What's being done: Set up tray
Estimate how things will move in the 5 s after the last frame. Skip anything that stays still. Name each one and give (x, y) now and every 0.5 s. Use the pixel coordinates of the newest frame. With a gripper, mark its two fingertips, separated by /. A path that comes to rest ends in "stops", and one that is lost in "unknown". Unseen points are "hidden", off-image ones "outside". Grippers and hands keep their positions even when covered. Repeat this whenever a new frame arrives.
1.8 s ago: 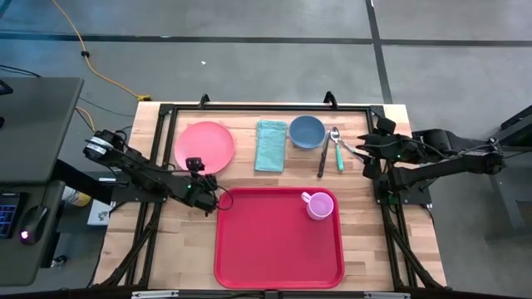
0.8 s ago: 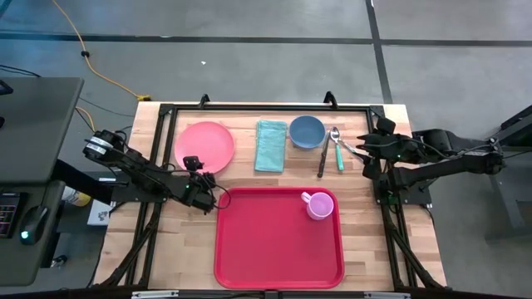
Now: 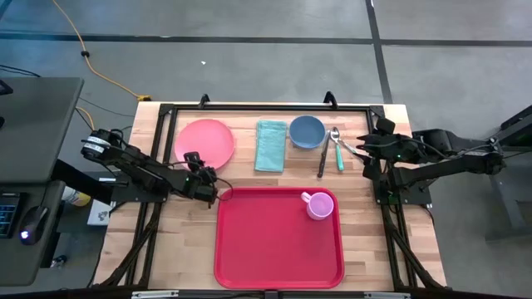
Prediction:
pink plate: (205, 145) (206, 142) (208, 140) (219, 142) (237, 147) (255, 152) (266, 161) (267, 162) stops
robot's left gripper: (205, 163)/(207, 171) (206, 169)/(206, 169) (207, 164)/(207, 165) (218, 157)/(218, 158) (236, 169)/(236, 170) (239, 179)/(239, 180) (246, 186)/(246, 186) (247, 187)/(247, 187) (248, 184)/(247, 186) (242, 165)/(241, 175) (220, 126)/(221, 139)
robot's right gripper: (352, 153)/(356, 140) (352, 154)/(356, 141) (352, 155)/(356, 142) (351, 155)/(354, 142) (344, 155)/(345, 141) (323, 160)/(320, 147) (302, 161)/(299, 152) (298, 163)/(297, 159) (298, 165)/(298, 164) (301, 163)/(301, 163) (298, 172)/(298, 172)

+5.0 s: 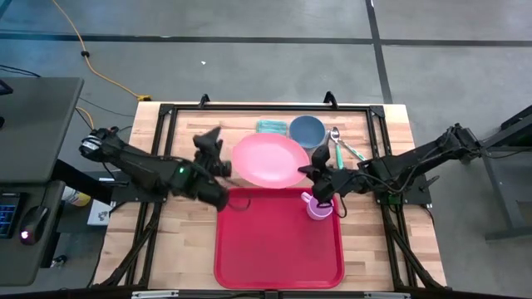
pink plate: (271, 160) (272, 188) (273, 216) (276, 230) (281, 234) (285, 235) (290, 237) stops
robot's left gripper: (220, 126)/(221, 139) (199, 102)/(206, 117) (198, 101)/(208, 117) (202, 106)/(214, 122) (203, 107)/(214, 123) (203, 107)/(214, 123) (203, 107)/(214, 124) (203, 107)/(214, 124) (204, 108)/(214, 125) (205, 110)/(214, 127) (208, 116)/(216, 134)
robot's right gripper: (298, 172)/(298, 172) (294, 196)/(294, 196) (292, 237)/(292, 237) (293, 253)/(293, 253) (299, 265)/(299, 265) (305, 266)/(305, 266) (306, 265)/(305, 264) (307, 275)/(302, 264) (290, 260)/(286, 247) (299, 174)/(301, 160) (311, 131)/(316, 119)

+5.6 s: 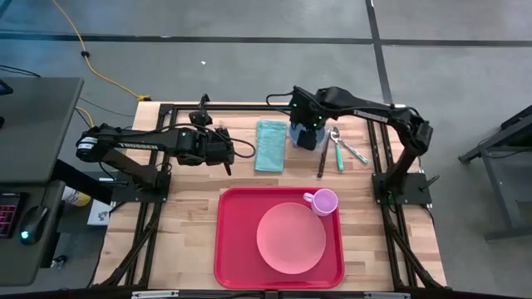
robot's right gripper: (304, 136)/(307, 125) (297, 142)/(300, 133) (305, 144)/(308, 134) (308, 149)/(311, 140) (301, 140)/(304, 131) (297, 147)/(301, 137) (296, 149)/(299, 139) (294, 149)/(297, 139) (291, 148)/(294, 140) (293, 144)/(293, 144) (297, 147)/(297, 147)

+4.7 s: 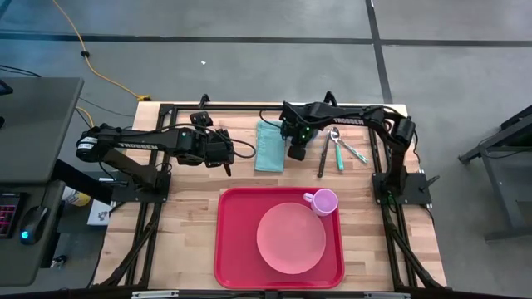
blue bowl: (301, 130) (302, 130) (306, 132) (311, 135) (315, 138) (307, 172) (299, 207) (294, 226) (291, 232) (291, 235) (293, 236)
robot's right gripper: (295, 146)/(295, 146) (299, 146)/(299, 146) (309, 134)/(309, 134) (313, 144)/(313, 144) (319, 166)/(319, 166) (314, 206)/(314, 206) (304, 239)/(304, 239) (297, 253)/(297, 253) (296, 255)/(296, 255) stops

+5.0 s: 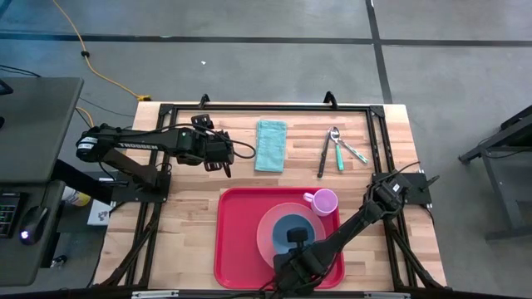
blue bowl: (293, 236) (292, 241) (291, 246) stops
robot's left gripper: (213, 126)/(218, 145) (213, 126)/(218, 146) (213, 126)/(218, 146) (213, 126)/(218, 146) (213, 126)/(218, 146) (210, 123)/(215, 143) (228, 125)/(234, 143) (231, 112)/(239, 126) (226, 118)/(233, 125) (233, 132)/(241, 138) (249, 136)/(258, 140)
robot's right gripper: (294, 258)/(294, 258) (292, 257)/(292, 256) (297, 267)/(295, 255) (301, 271)/(299, 258) (299, 234)/(297, 219) (316, 174)/(319, 159) (347, 146)/(352, 131) stops

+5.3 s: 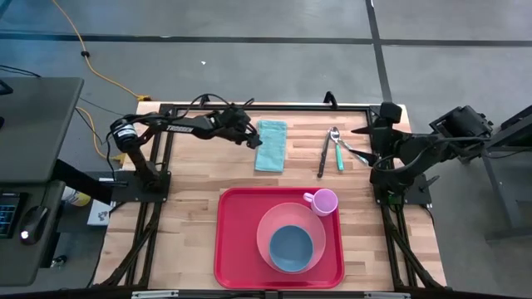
folded teal cloth: (270, 146) (270, 146) (270, 146) (273, 146) (275, 145) (277, 145) (281, 146) stops
robot's left gripper: (251, 138)/(262, 143) (249, 145)/(260, 149) (254, 147)/(264, 150) (256, 146)/(267, 148) (259, 147)/(269, 150) (264, 146)/(271, 149) (267, 151)/(267, 151) (273, 146)/(274, 146) (272, 145)/(272, 145) (269, 144)/(274, 148) (249, 133)/(254, 143)
robot's right gripper: (350, 150)/(352, 134) (350, 153)/(352, 138) (350, 155)/(352, 139) (350, 156)/(351, 140) (353, 162)/(353, 145) (353, 162)/(353, 146) (353, 162)/(353, 146) (353, 162)/(353, 146) (353, 163)/(353, 147) (352, 162)/(353, 144) (336, 155)/(338, 138)

